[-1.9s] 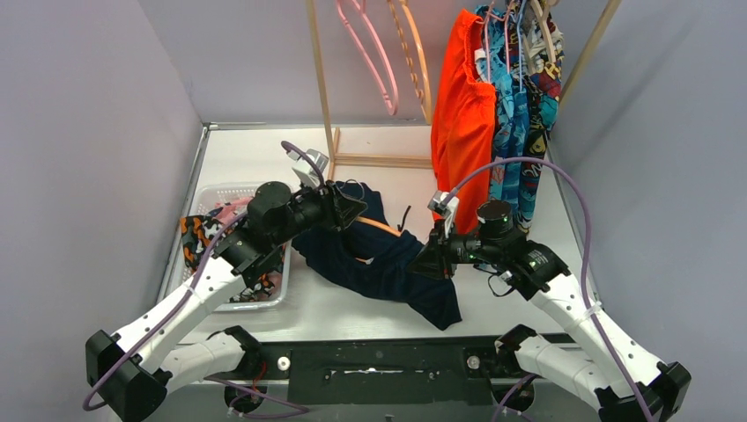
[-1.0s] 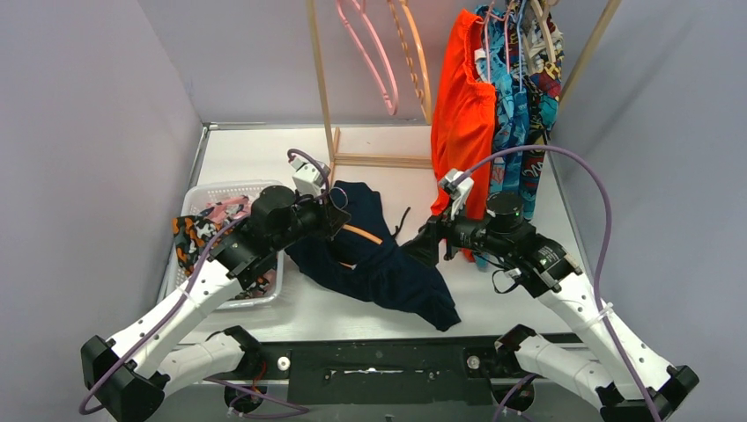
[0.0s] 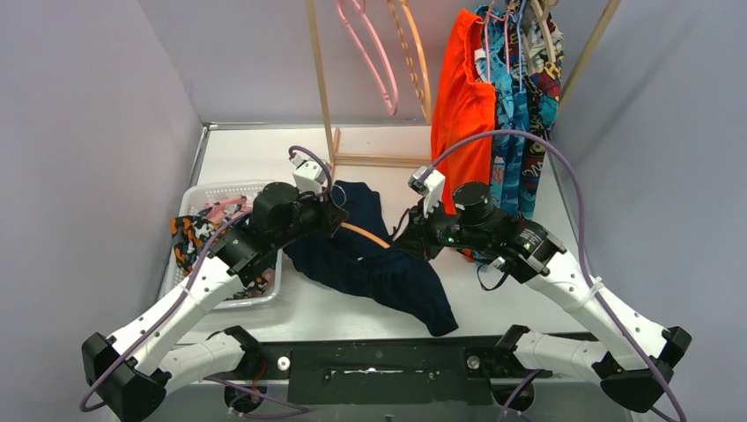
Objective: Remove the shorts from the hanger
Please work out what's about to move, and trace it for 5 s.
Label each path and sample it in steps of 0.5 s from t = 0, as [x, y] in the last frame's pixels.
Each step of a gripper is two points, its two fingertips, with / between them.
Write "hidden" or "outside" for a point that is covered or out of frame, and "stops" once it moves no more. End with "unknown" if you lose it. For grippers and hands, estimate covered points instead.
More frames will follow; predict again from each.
orange plastic hanger: [347, 238] [356, 228] [353, 228] [357, 230] [362, 231] [366, 232] [365, 216] [362, 206] [359, 221] [357, 230] [358, 233]
robot's left gripper: [345, 211]/[345, 211] [340, 192]/[340, 192] [329, 190]/[329, 190] [333, 197]/[333, 197] [335, 197]/[335, 197] [337, 197]/[337, 197] [337, 196]/[337, 196] [334, 179]/[334, 179] [331, 189]/[331, 189] [333, 195]/[333, 195] [335, 199]/[335, 199]
robot's right gripper: [396, 242]/[396, 241] [421, 248]/[422, 248] [419, 246]/[420, 246] [426, 249]/[426, 249] [430, 254]/[430, 254] [433, 260]/[434, 260] [427, 268]/[427, 268] [432, 275]/[432, 274] [412, 251]/[413, 251] [424, 231]/[442, 221] [380, 254]/[394, 241]

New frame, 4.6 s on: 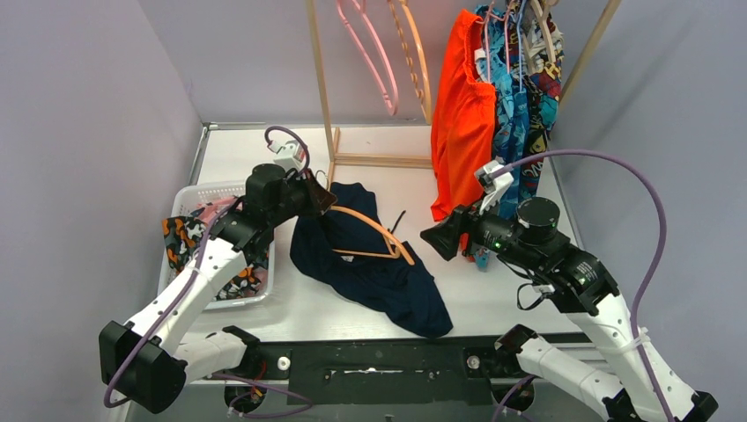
orange plastic hanger: [357, 231] [358, 233] [360, 235] [374, 236] [405, 226] [434, 192] [439, 137] [444, 83] [437, 54] [428, 46] [434, 42]
robot's left gripper: [334, 196]/[334, 196] [335, 199]/[335, 199] [337, 201]/[337, 201] [337, 201]/[355, 204] [324, 197]/[345, 203] [319, 197]/[343, 202] [317, 200]/[341, 204] [319, 201]/[343, 204] stops
robot's right gripper: [422, 231]/[440, 219] [378, 256]/[391, 244] [378, 245]/[380, 243] [400, 245]/[402, 244] [428, 241]/[430, 240] [451, 214]/[454, 214] [457, 173]/[460, 172] [459, 120]/[463, 120] [448, 84]/[452, 84] [441, 78]/[444, 78] [450, 80]/[454, 80]

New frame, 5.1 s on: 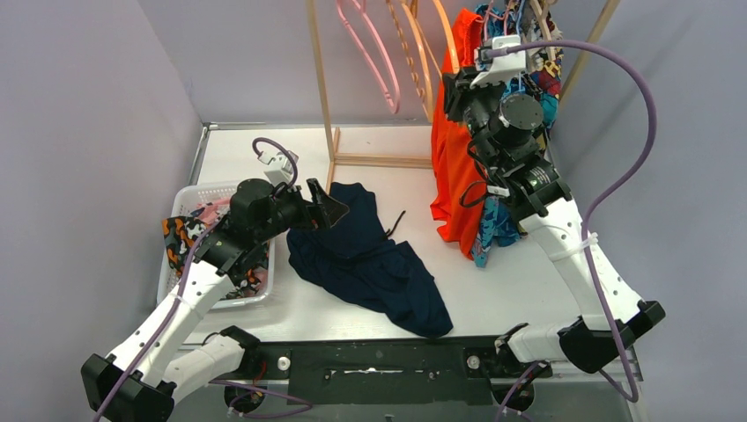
orange plastic hanger: [435, 41] [428, 47] [427, 51] stops
robot's left gripper: [322, 206]/[346, 207] [323, 207]/[346, 207] [323, 209]/[346, 208] [305, 214]/[330, 207] [309, 233]/[332, 221] [312, 239]/[338, 229] [316, 251]/[340, 240] [316, 265]/[341, 253] [330, 278]/[359, 271] [346, 270]/[346, 270] [345, 198]/[346, 198]
robot's right gripper: [449, 72]/[453, 72] [443, 74]/[446, 74] [437, 85]/[454, 82] [439, 139]/[464, 133] [377, 254]/[399, 237] [383, 254]/[407, 247] [376, 257]/[377, 256] [362, 312]/[363, 311] [363, 317]/[368, 312] [383, 294]/[397, 282] [420, 258]/[442, 253]

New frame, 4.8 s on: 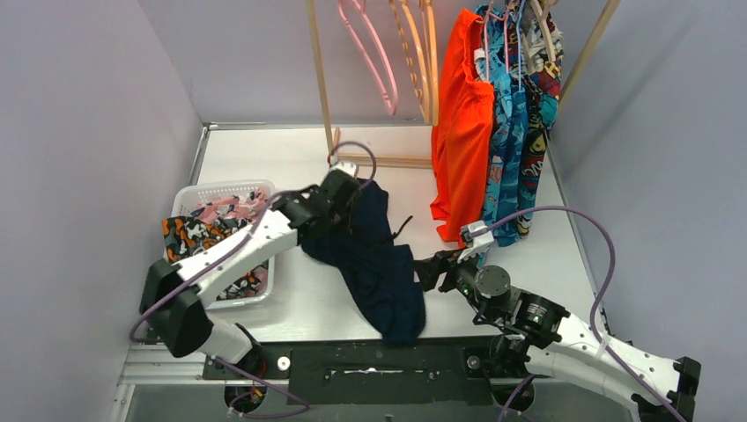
navy shorts: [369, 256] [354, 256] [347, 251] [348, 249] [342, 246] [320, 227] [293, 203] [243, 180] [227, 204] [231, 228] [270, 227]
white laundry basket with clothes: [219, 245] [219, 245] [219, 245] [219, 245] [219, 245] [219, 245] [219, 245] [219, 245] [219, 245] [219, 245] [256, 240]
robot's left gripper: [339, 222]/[341, 222] [349, 258]/[350, 259] [336, 245]/[362, 257] [337, 254]/[358, 263] [333, 253]/[335, 253] [309, 208]/[313, 209] [272, 183]/[276, 183] [217, 160]/[221, 159] [201, 184]/[205, 183] [221, 218]/[224, 217] [271, 227]/[273, 226]
robot's right gripper: [414, 260]/[434, 253] [423, 257]/[446, 254] [424, 256]/[447, 254] [430, 255]/[454, 257] [434, 252]/[459, 255] [431, 251]/[456, 254] [428, 251]/[453, 254] [423, 249]/[448, 252] stops

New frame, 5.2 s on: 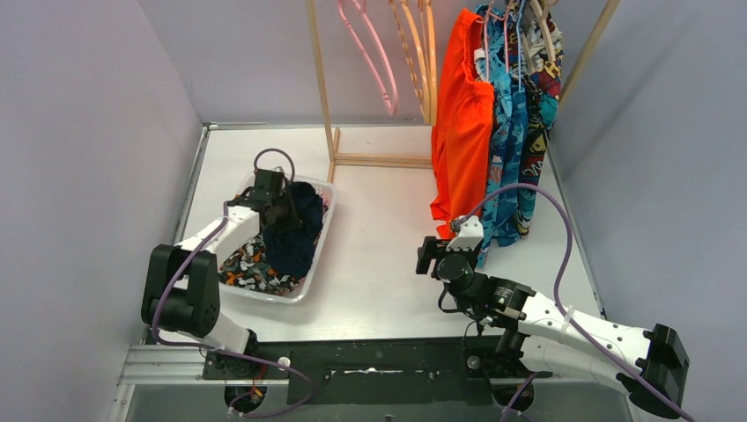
robot's left gripper: [296, 226]/[298, 225] [276, 211]/[294, 207] [286, 208]/[294, 207] [288, 216]/[297, 213] [294, 229]/[301, 227] [299, 239]/[306, 236] [272, 221]/[295, 216] [258, 219]/[283, 213] [251, 222]/[278, 216] stops
robot's right gripper: [422, 248]/[449, 248] [422, 248]/[448, 247] [421, 246]/[447, 246] [420, 233]/[450, 232] [426, 239]/[455, 240] [430, 239]/[460, 241] [434, 225]/[465, 228] [437, 212]/[469, 215] [466, 186]/[502, 192] [490, 175]/[523, 183] [475, 165]/[507, 171]

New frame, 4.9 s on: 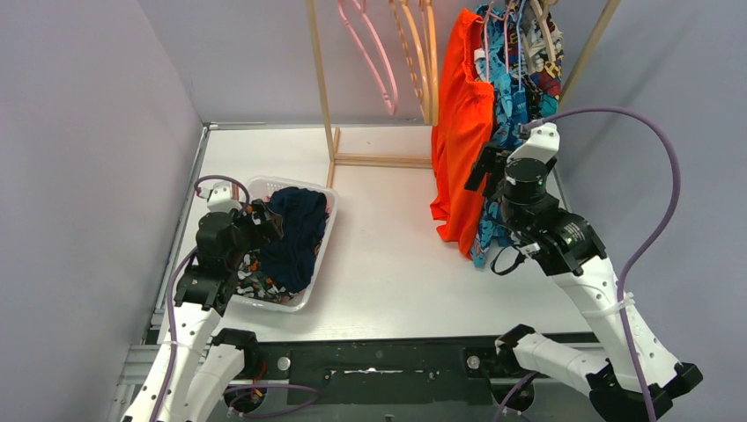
robot's right gripper: [476, 165]/[509, 171] [473, 160]/[508, 166] [483, 124]/[509, 127] [478, 125]/[496, 127] [477, 99]/[495, 100] [465, 103]/[479, 103] [463, 104]/[475, 103] [469, 101]/[472, 101] [469, 96]/[472, 96] [472, 99]/[475, 99] [462, 82]/[482, 82]

